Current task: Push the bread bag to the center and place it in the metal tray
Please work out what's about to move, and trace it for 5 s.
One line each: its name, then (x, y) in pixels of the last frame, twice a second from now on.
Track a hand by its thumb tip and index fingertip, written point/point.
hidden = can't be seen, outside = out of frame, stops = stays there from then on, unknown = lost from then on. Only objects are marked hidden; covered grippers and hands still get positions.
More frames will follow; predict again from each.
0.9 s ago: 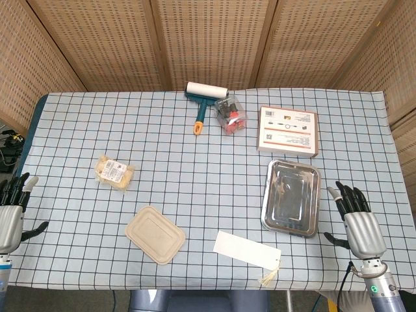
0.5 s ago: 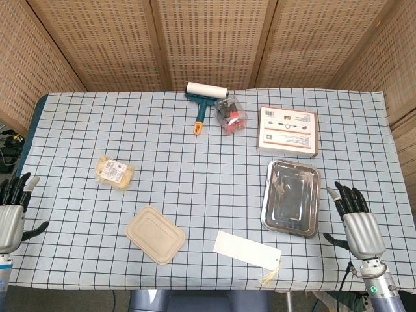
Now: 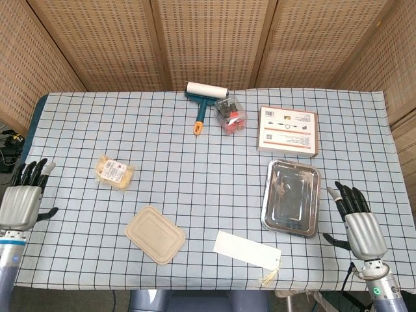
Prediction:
bread bag with white label: (114, 173) (114, 173) (114, 173) (118, 173) (144, 168) (193, 172) (216, 182) stops
left robot hand: (57, 209)/(54, 164) (76, 190)/(82, 148) (94, 184)/(105, 146) (106, 182)/(115, 151) (132, 175)/(141, 148) (180, 177)/(191, 149) (197, 181)/(214, 144) (140, 175)/(152, 135) (64, 206)/(58, 161) (51, 209)/(40, 163) (52, 208)/(41, 162)
right robot hand: (324, 235)/(328, 189) (328, 230)/(335, 184) (331, 228)/(339, 181) (332, 227)/(341, 181) (336, 225)/(347, 178) (344, 221)/(359, 174) (347, 221)/(363, 174) (341, 223)/(352, 177) (327, 223)/(333, 178) (261, 216)/(252, 171) (224, 205)/(214, 165)

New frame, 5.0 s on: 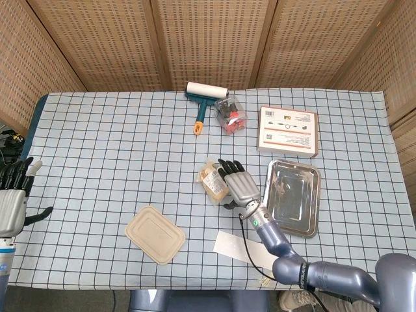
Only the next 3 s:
bread bag with white label: (216, 182) (213, 182) (211, 184) (226, 179) (276, 178) (293, 183) (291, 184)
right robot hand: (224, 205)/(214, 165) (217, 203)/(207, 163) (212, 201)/(205, 167) (227, 196)/(223, 164) (274, 194)/(274, 162) (292, 198)/(295, 166) (292, 198)/(296, 157)

